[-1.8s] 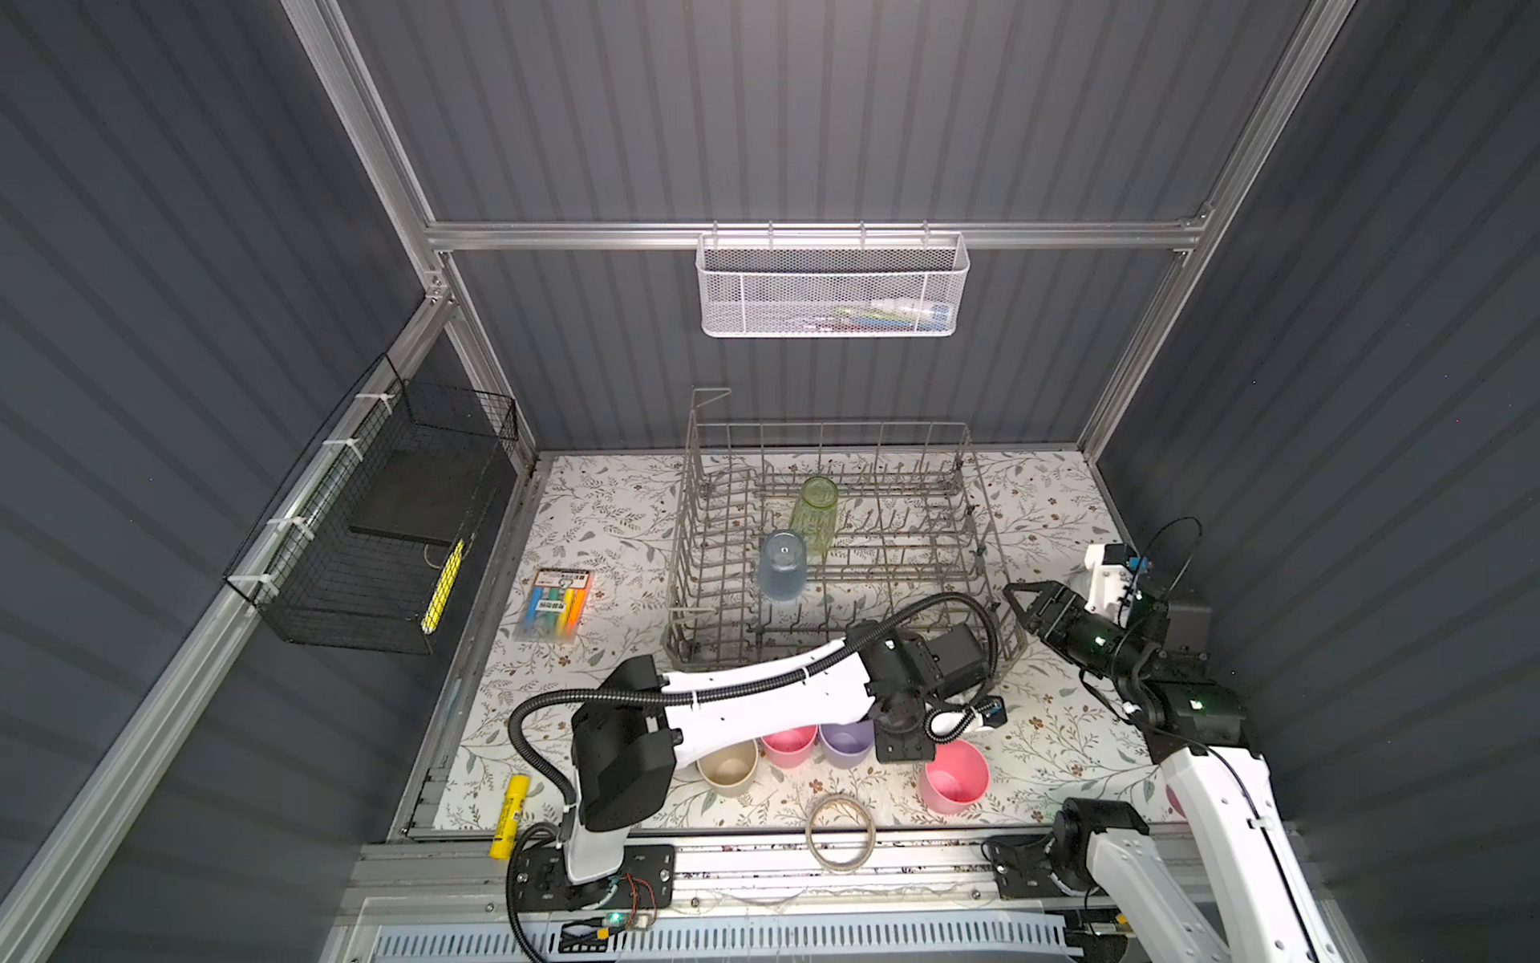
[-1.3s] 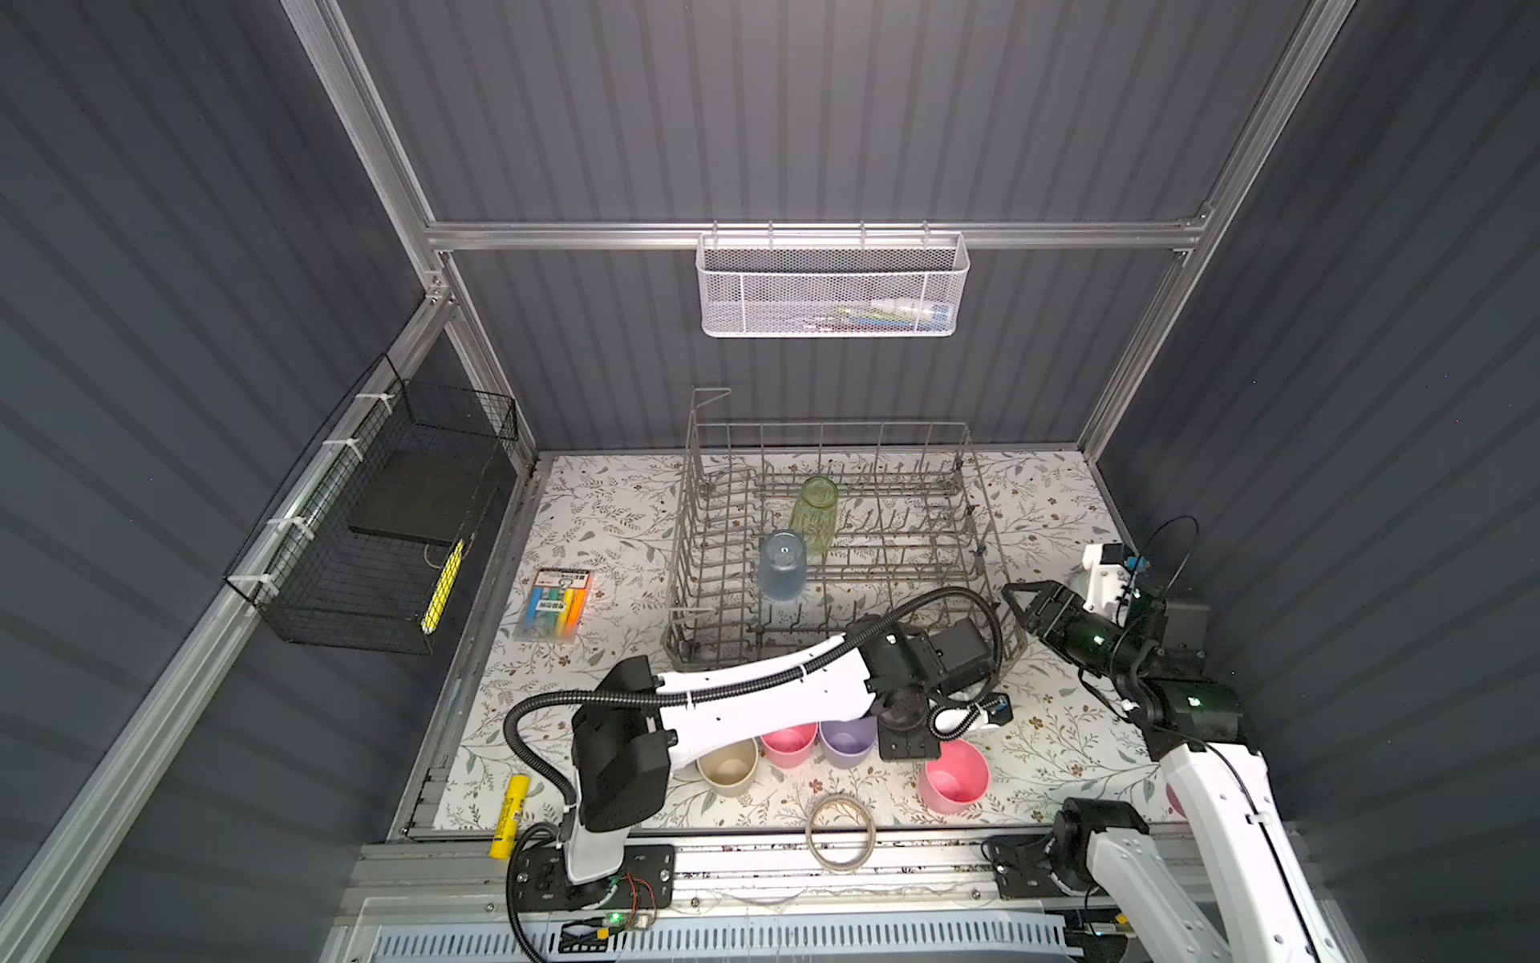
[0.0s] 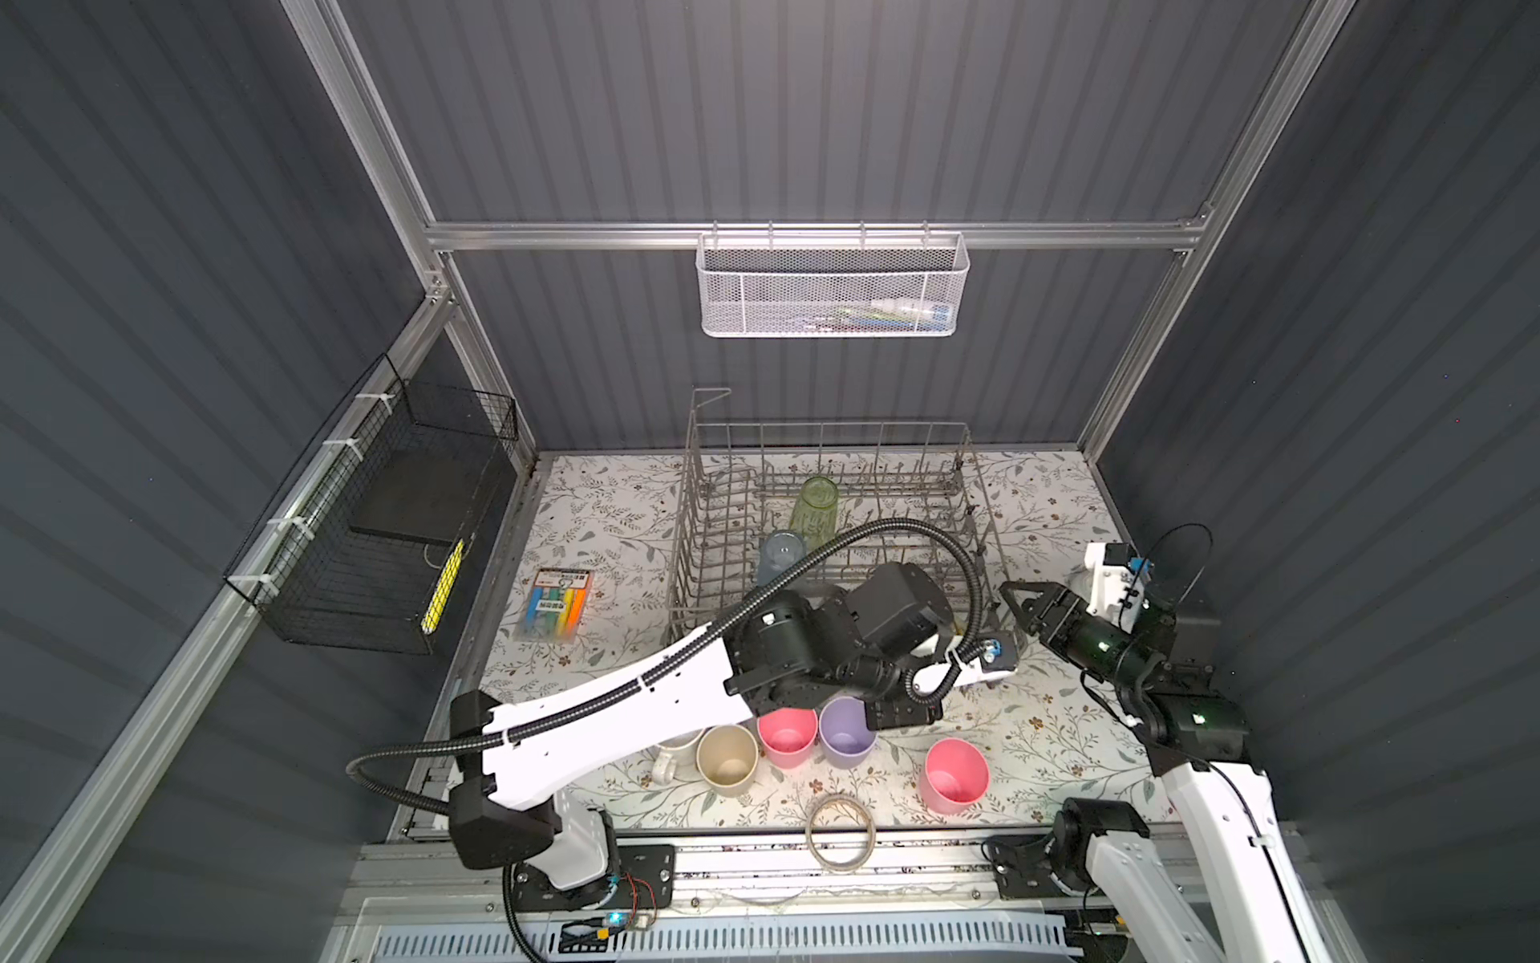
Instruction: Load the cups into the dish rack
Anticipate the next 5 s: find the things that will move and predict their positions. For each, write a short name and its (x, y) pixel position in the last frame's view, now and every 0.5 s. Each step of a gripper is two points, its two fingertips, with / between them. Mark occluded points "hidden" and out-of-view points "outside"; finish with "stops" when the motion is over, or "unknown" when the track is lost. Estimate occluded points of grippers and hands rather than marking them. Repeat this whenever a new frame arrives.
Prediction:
translucent yellow cup: hidden (943, 578) (942, 571) (941, 562) (941, 556) (940, 556) (937, 559) (934, 566) (950, 551) (953, 522) (939, 500)
robot's left gripper: (941, 680)/(942, 686) (920, 606)/(922, 611) (902, 566)/(904, 569) (906, 558)/(906, 561) (908, 568)/(908, 571) (908, 571)/(908, 574) (907, 563)/(906, 575) (903, 550)/(906, 577) (863, 536)/(873, 564) (841, 536)/(853, 565) (837, 538)/(850, 566)
robot's right gripper: (1005, 585)/(1025, 598) (1004, 569)/(1022, 579) (990, 564)/(998, 571) (984, 558)/(981, 562) (964, 565)/(953, 567) (958, 569)/(948, 570) (953, 573)/(944, 572) (953, 574)/(945, 574) (981, 562)/(977, 565) (994, 508)/(1009, 517) (954, 487)/(985, 497)

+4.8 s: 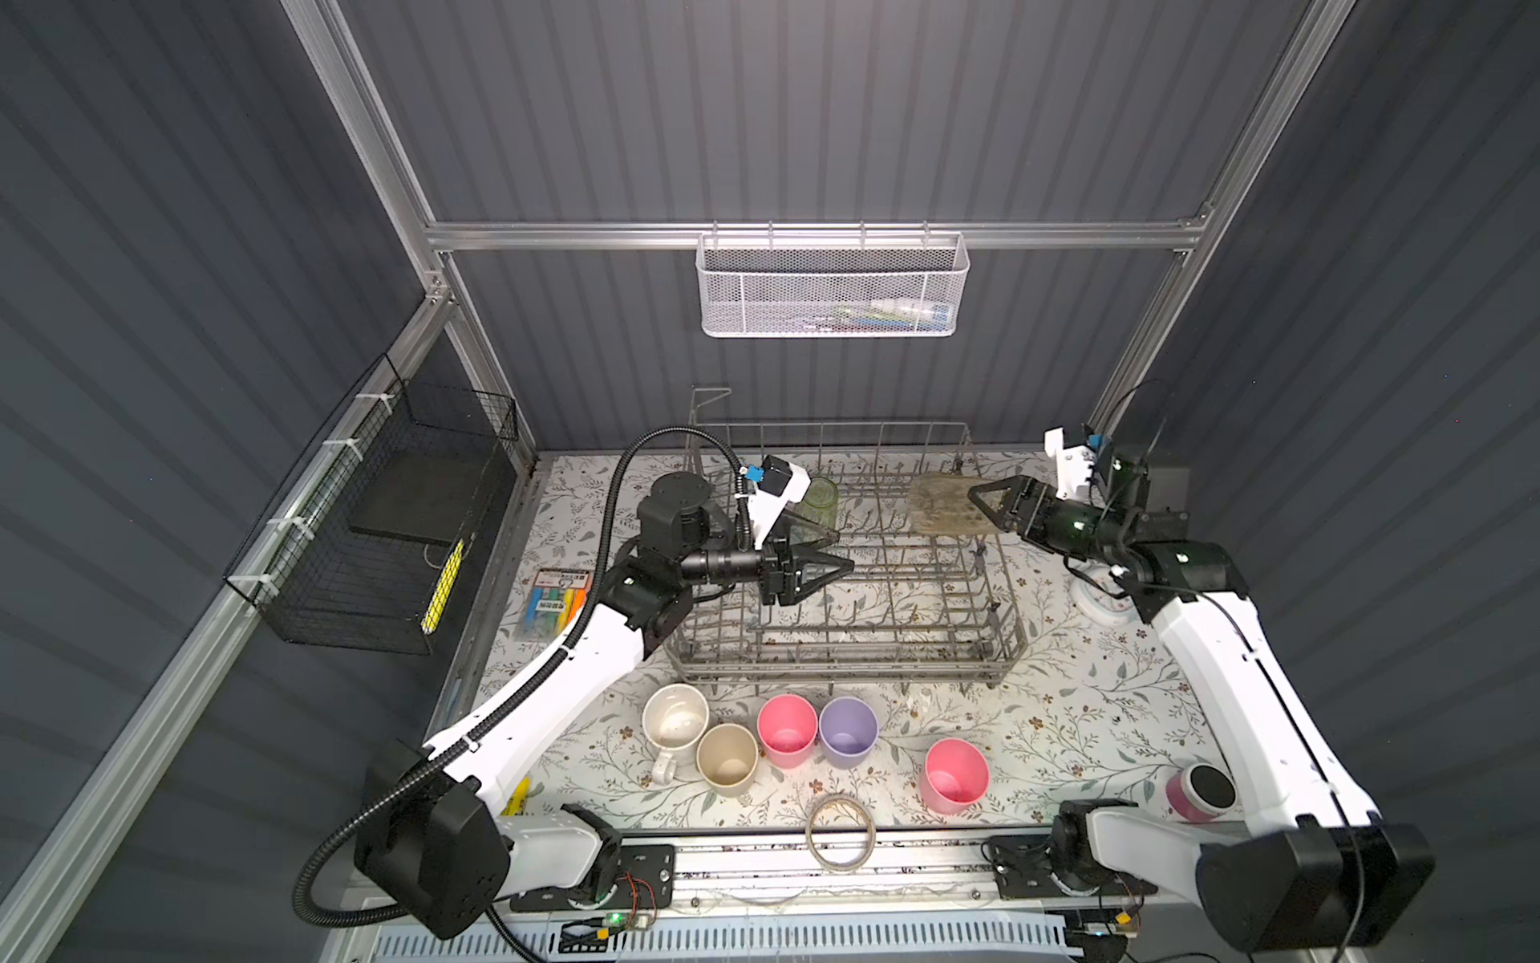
translucent yellow cup: (950, 503) (922, 496) (905, 496) (895, 502) (887, 509) (883, 514) stops
robot's right gripper: (971, 493)/(998, 505) (930, 477)/(965, 483) (903, 472)/(940, 473) (890, 477)/(927, 475) (880, 486)/(916, 483) (877, 491)/(913, 488) (870, 501)/(905, 497) stops

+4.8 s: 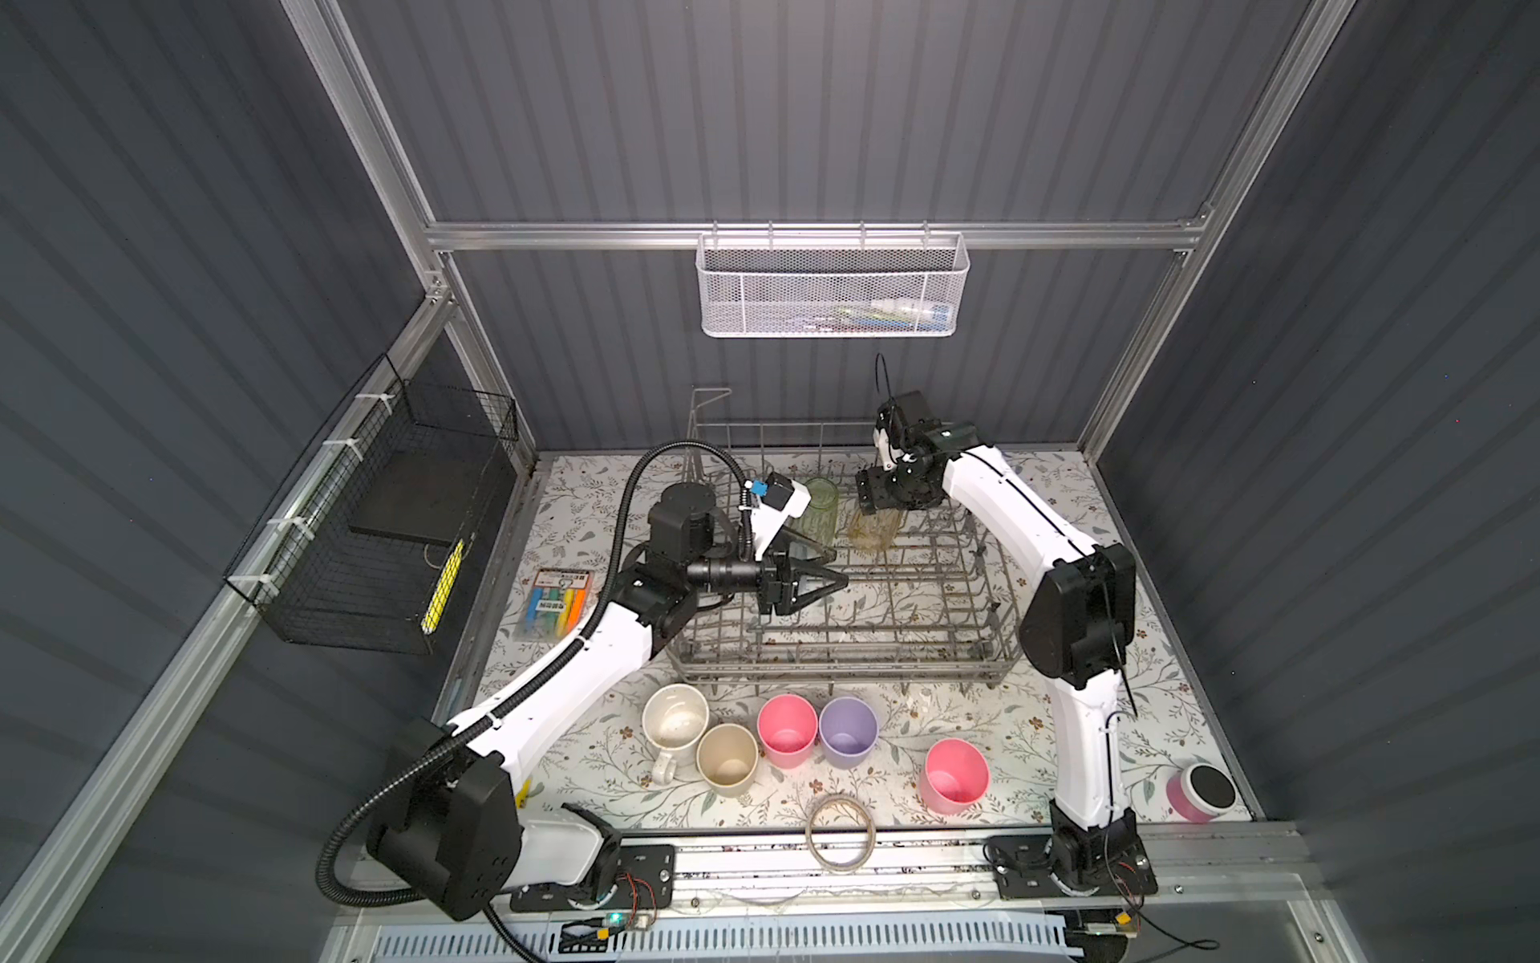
robot's left gripper: (835, 555)/(845, 579) (836, 556)/(846, 579) (836, 555)/(846, 579) (859, 569)/(875, 601) (915, 645)/(928, 689) (933, 709)/(940, 759) (930, 750)/(932, 799) (937, 764)/(938, 809) (943, 780)/(943, 810) (948, 797)/(948, 800) (958, 788)/(958, 791)
robot's right gripper: (862, 501)/(905, 495) (864, 490)/(911, 485) (877, 477)/(928, 474) (933, 512)/(987, 514) (1008, 544)/(1062, 562) (1041, 549)/(1093, 576) (1034, 561)/(1084, 588) (1031, 567)/(1080, 595) stops

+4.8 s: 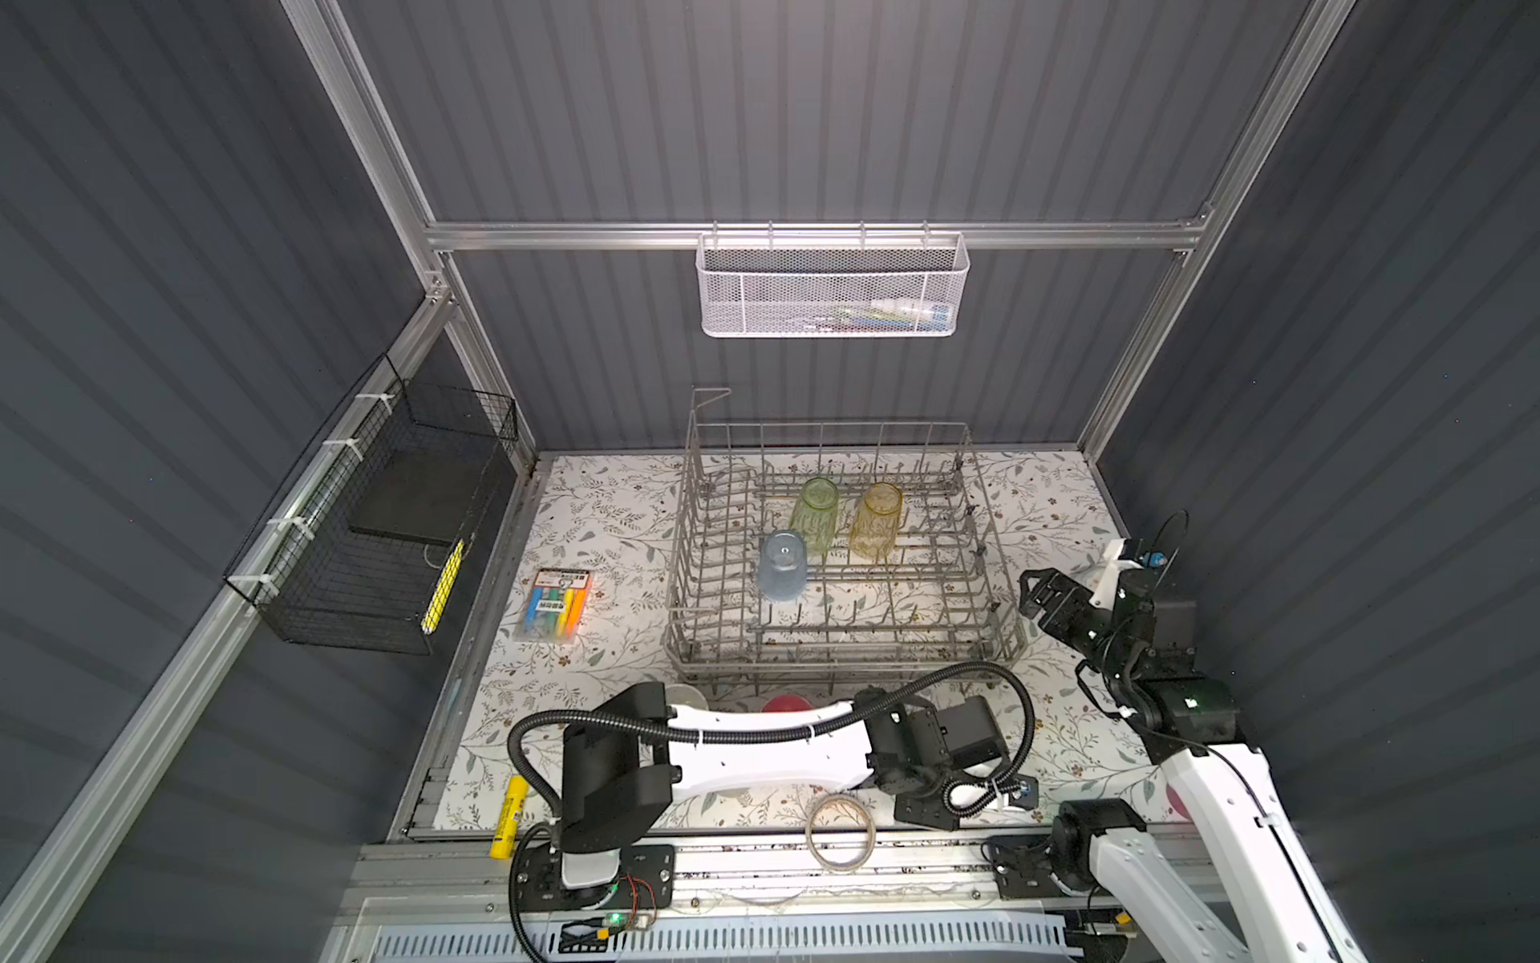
pink cup: hidden (975, 725) (953, 643) (919, 588) (915, 569) (917, 551) (917, 553) (917, 554) (916, 553) (922, 542) (941, 517)
robot's left gripper: (949, 797)/(948, 800) (975, 757)/(975, 760) (933, 660)/(934, 663) (900, 602)/(900, 604) (885, 574)/(885, 575) (887, 562)/(887, 563) (888, 562)/(888, 564) (889, 566)/(889, 567) (887, 564)/(887, 566) (882, 554)/(883, 575) (861, 553)/(869, 579)
robot's right gripper: (1027, 572)/(1075, 599) (1024, 568)/(1070, 593) (1000, 556)/(1037, 572) (965, 552)/(983, 557) (956, 563)/(958, 562) (948, 568)/(951, 570) (928, 566)/(931, 567) (920, 556)/(922, 559) (919, 553)/(920, 555) (936, 546)/(938, 548) (969, 499)/(993, 505)

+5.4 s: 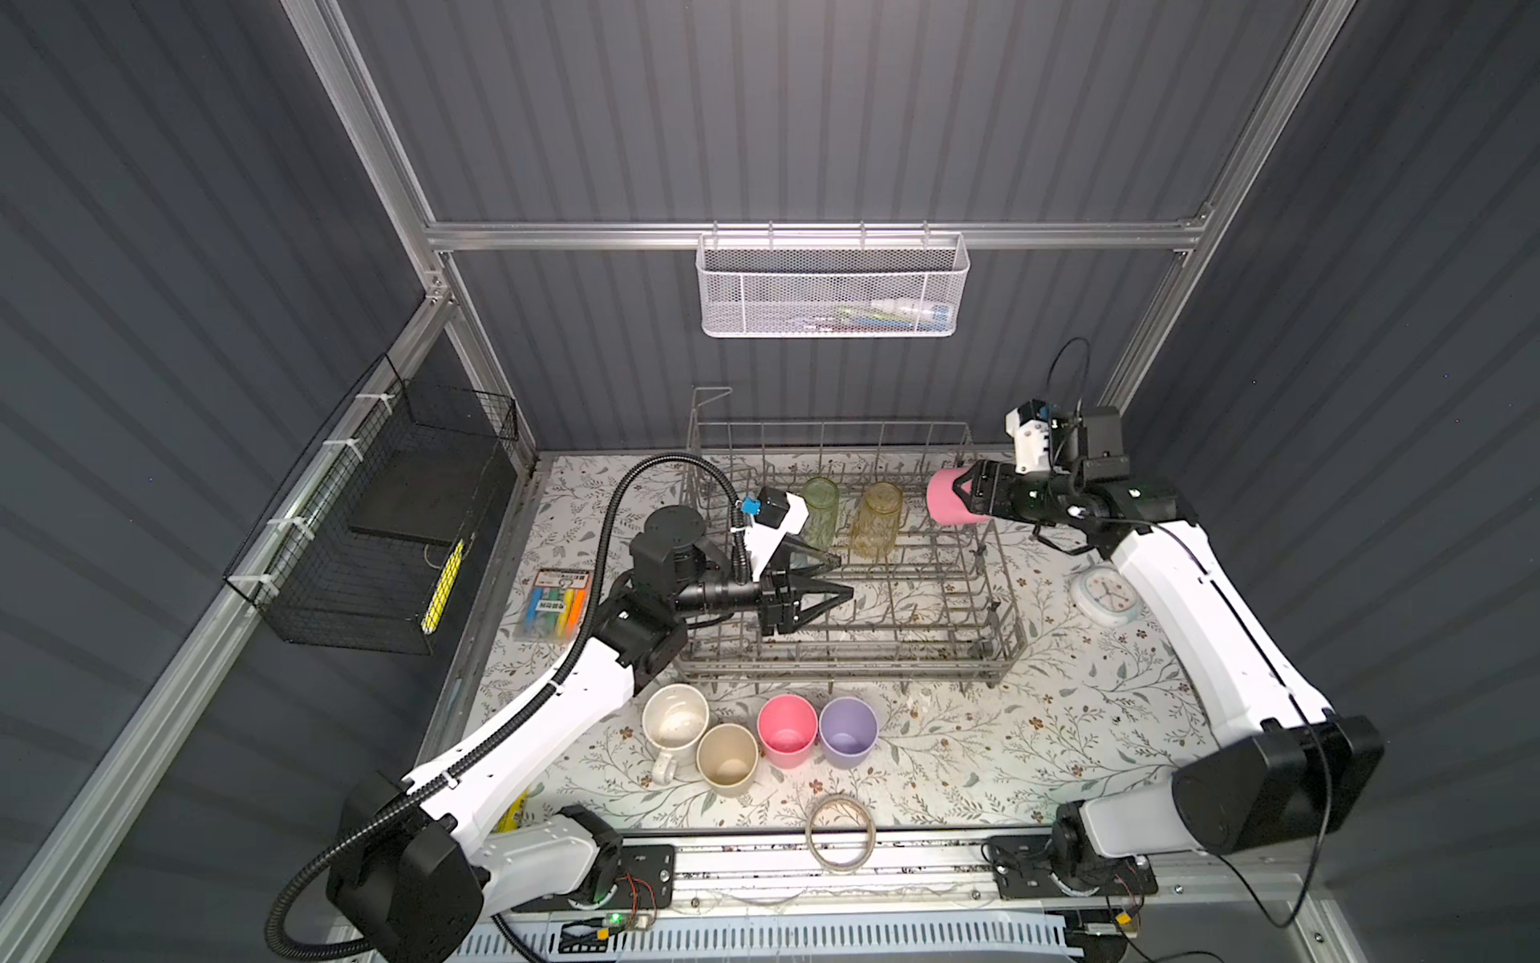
pink cup: (958, 496) (956, 500) (954, 504) (951, 507) (946, 511) (943, 514) stops
robot's left gripper: (841, 563)/(852, 592) (837, 574)/(849, 603) (839, 577)/(850, 605) (841, 580)/(851, 607) (842, 585)/(852, 611) (844, 589)/(854, 614) (845, 591)/(855, 616) (845, 592)/(855, 616) (845, 592)/(855, 616) (845, 592)/(854, 617) (870, 626)/(883, 659)
robot's right gripper: (957, 484)/(995, 489) (949, 486)/(989, 488) (944, 491)/(983, 492) (939, 489)/(978, 489) (933, 494)/(971, 494) (929, 498)/(966, 498) (925, 500)/(962, 500) (915, 508)/(958, 507) (916, 500)/(967, 500) (935, 473)/(991, 475) (949, 505)/(1003, 505)

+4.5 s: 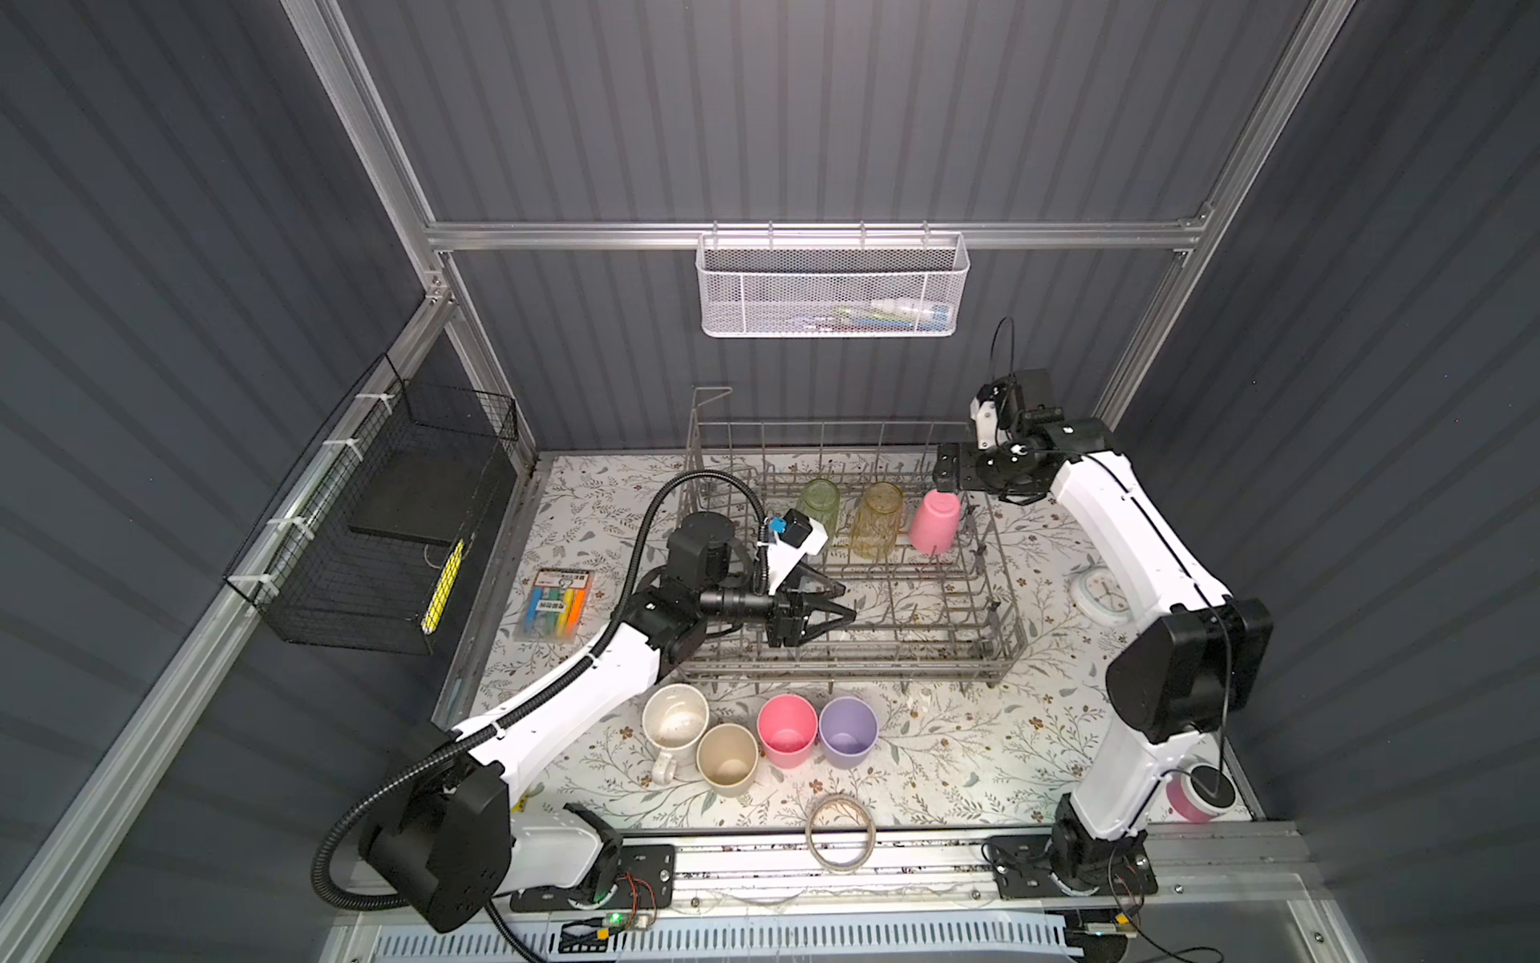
robot's left gripper: (845, 592)/(855, 616) (870, 623)/(883, 655) (870, 678)/(883, 715) (859, 711)/(869, 746) (856, 723)/(867, 757) (857, 725)/(867, 759) (854, 723)/(864, 757) (855, 738)/(863, 768) (857, 754)/(860, 767) (865, 758)/(866, 762) (882, 744)/(883, 749)
robot's right gripper: (934, 474)/(991, 475) (948, 502)/(1001, 502) (957, 534)/(1011, 534) (957, 542)/(1011, 543) (958, 550)/(1012, 552) stops

